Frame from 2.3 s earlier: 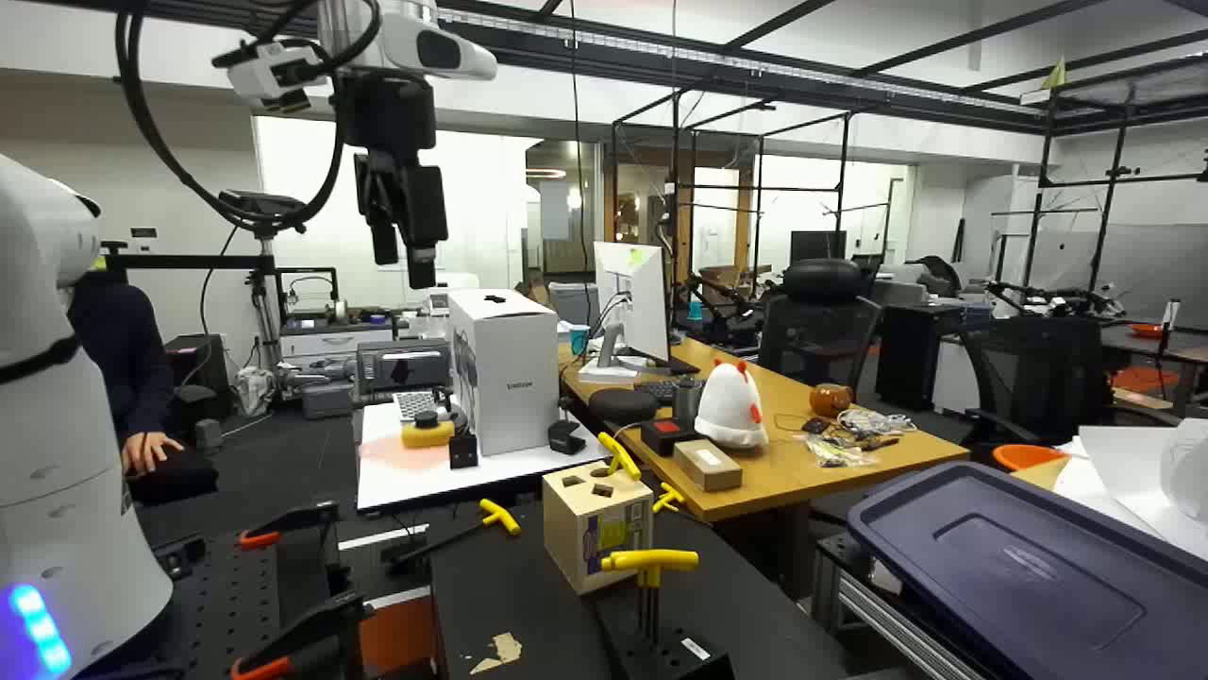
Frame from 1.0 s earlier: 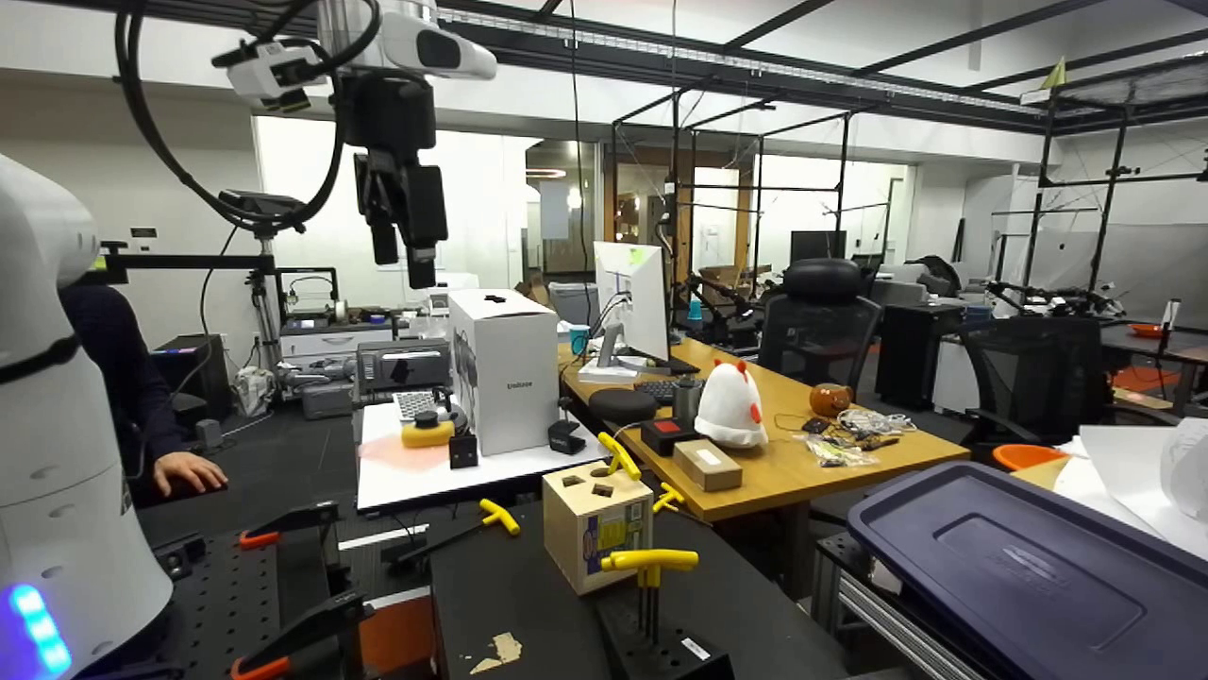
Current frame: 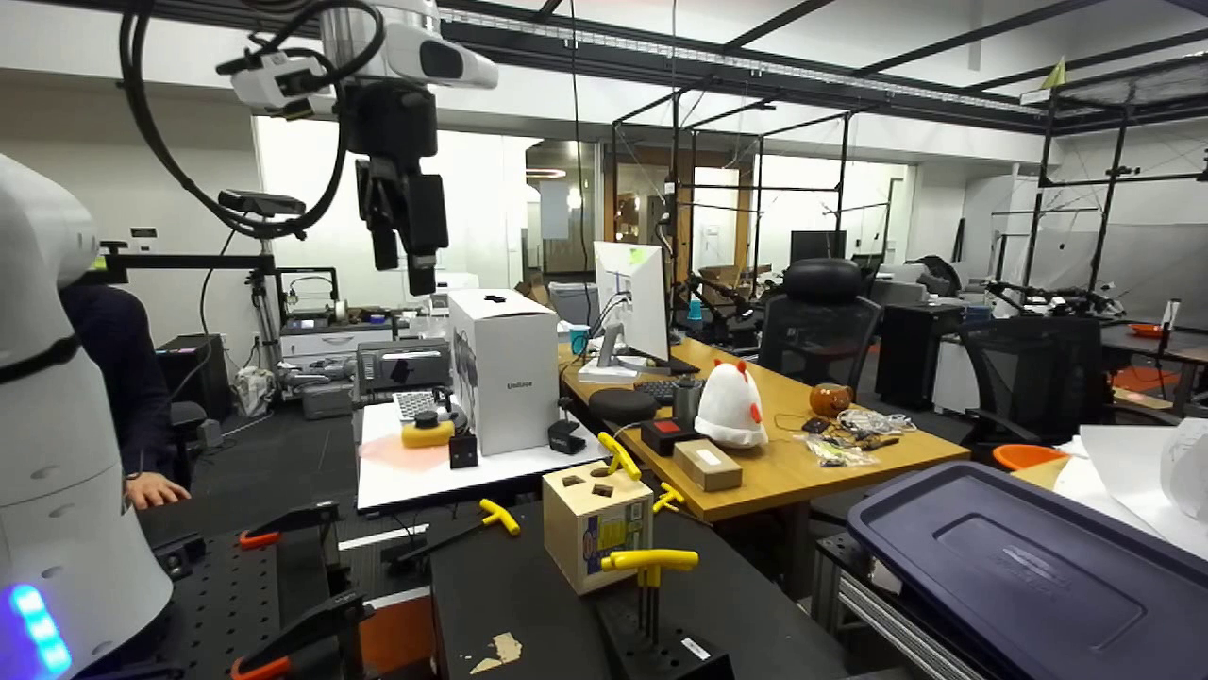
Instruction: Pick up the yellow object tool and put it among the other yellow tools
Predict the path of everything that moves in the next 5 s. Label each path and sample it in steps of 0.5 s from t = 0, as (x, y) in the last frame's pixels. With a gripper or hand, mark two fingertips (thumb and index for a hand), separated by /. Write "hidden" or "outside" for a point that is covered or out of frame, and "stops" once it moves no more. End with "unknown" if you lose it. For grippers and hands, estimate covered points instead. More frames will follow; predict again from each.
human hand on the right: (128, 506)/(145, 508) (134, 507)/(157, 505) (139, 508)/(168, 503) stops
human hand on the left: outside outside outside outside (77, 306)/(102, 314) (82, 294)/(114, 295) (90, 296)/(130, 297) (71, 286)/(97, 288) (65, 284)/(87, 286) stops
gripper: (427, 292)/(392, 270) (470, 329)/(432, 305) (513, 369)/(472, 355) (512, 408)/(470, 392) (550, 434)/(506, 418) (580, 436)/(533, 425) (581, 412)/(534, 408) (590, 422)/(542, 420) (589, 423)/(541, 421) (592, 429)/(545, 428) (617, 431)/(569, 434)

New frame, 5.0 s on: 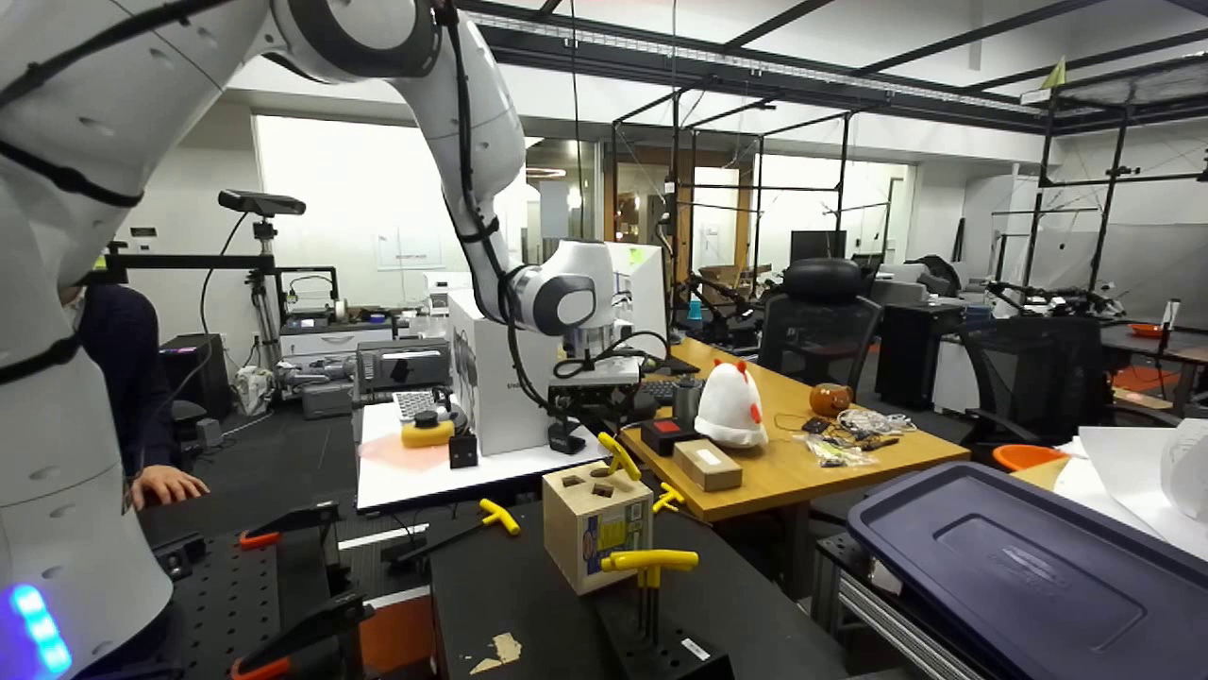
yellow T-handle hex key: (610, 468) (610, 468) (610, 468) (610, 468) (610, 469) (612, 472) (614, 470) (615, 470) (617, 468) (630, 453) (644, 438)
gripper: (617, 431)/(569, 434) (629, 445)/(582, 450) (630, 449)/(584, 453) (632, 440)/(587, 445) (640, 451)/(594, 456) (642, 462)/(595, 466) (641, 458)/(604, 459) (626, 462)/(615, 462) (628, 461)/(616, 461) (645, 436)/(633, 437) (658, 418)/(647, 419)

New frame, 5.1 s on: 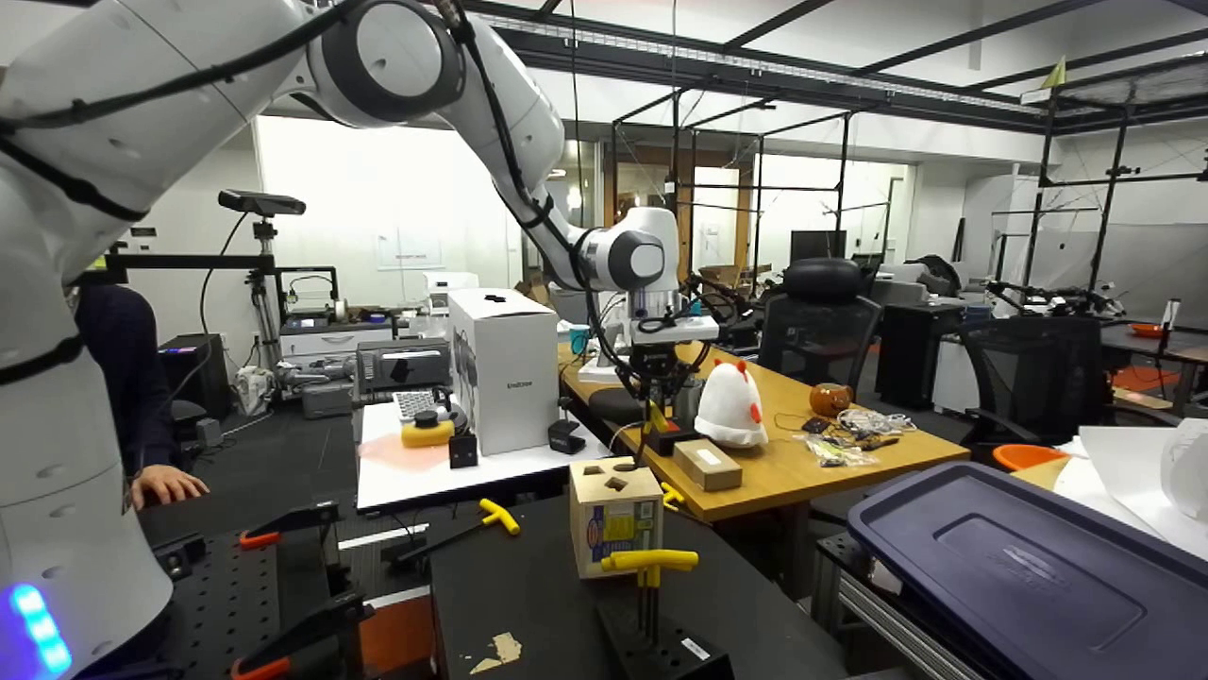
yellow T-handle hex key: (647, 434) (654, 420) (666, 402) (678, 391) (681, 389) (695, 402) (713, 419) (729, 436) (741, 449) (748, 453) (758, 459)
gripper: (661, 417)/(649, 418) (669, 404)/(657, 405) (679, 382)/(667, 383) (699, 377)/(686, 378) (698, 382)/(685, 383) (712, 382)/(698, 382) (733, 393)/(718, 393) (747, 408)/(731, 409) (756, 423)/(741, 424) stops

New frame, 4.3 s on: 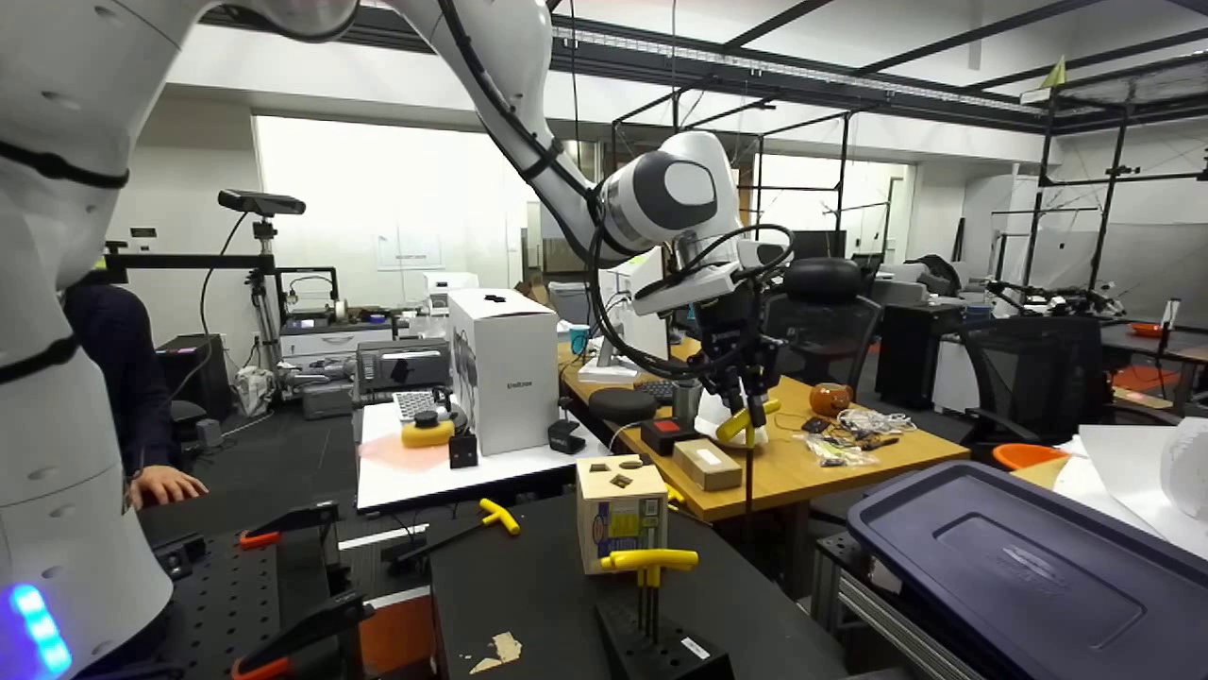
yellow T-handle hex key: (748, 453) (748, 453) (783, 472) (858, 486) (841, 507) (818, 528) (790, 539) (758, 539) (725, 540) (698, 538) (681, 536)
human hand on the left: outside (113, 338)/(147, 346) (89, 331)/(121, 340) outside outside outside outside outside outside outside outside
gripper: (760, 424)/(744, 425) (759, 424)/(744, 424) (787, 442)/(773, 442) (862, 450)/(846, 451) (877, 480)/(860, 481) (843, 490)/(827, 491) (786, 503)/(772, 502) (748, 512)/(736, 510) (728, 511)/(718, 508) (706, 509)/(697, 505) (684, 512)/(675, 508)

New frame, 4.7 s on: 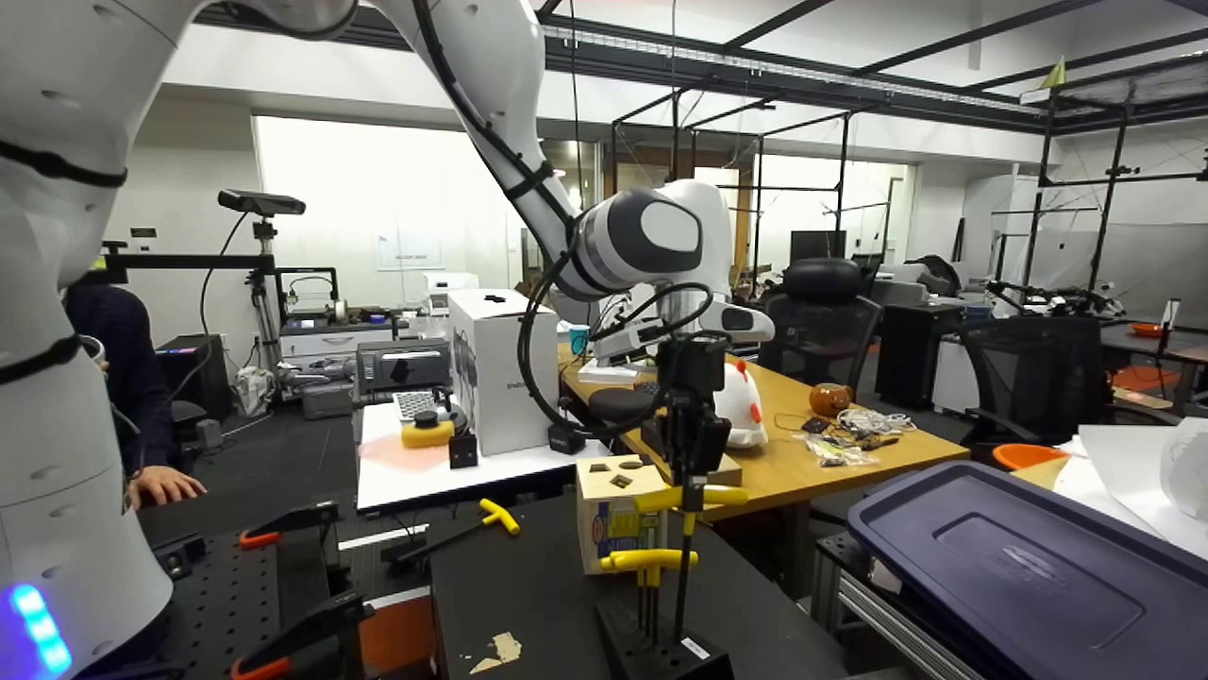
yellow T-handle hex key: (687, 536) (676, 536) (666, 535) (659, 536) (660, 541) (660, 547) (667, 550) (683, 550) (695, 551) (694, 553) (684, 555)
gripper: (695, 509)/(686, 505) (679, 513)/(670, 509) (672, 510)/(666, 506) (661, 507)/(656, 501) (654, 512)/(650, 506) (657, 523)/(653, 517) (666, 532)/(662, 525) (685, 532)/(679, 525) (699, 530)/(692, 524) (697, 532)/(689, 527) (689, 533)/(680, 528)

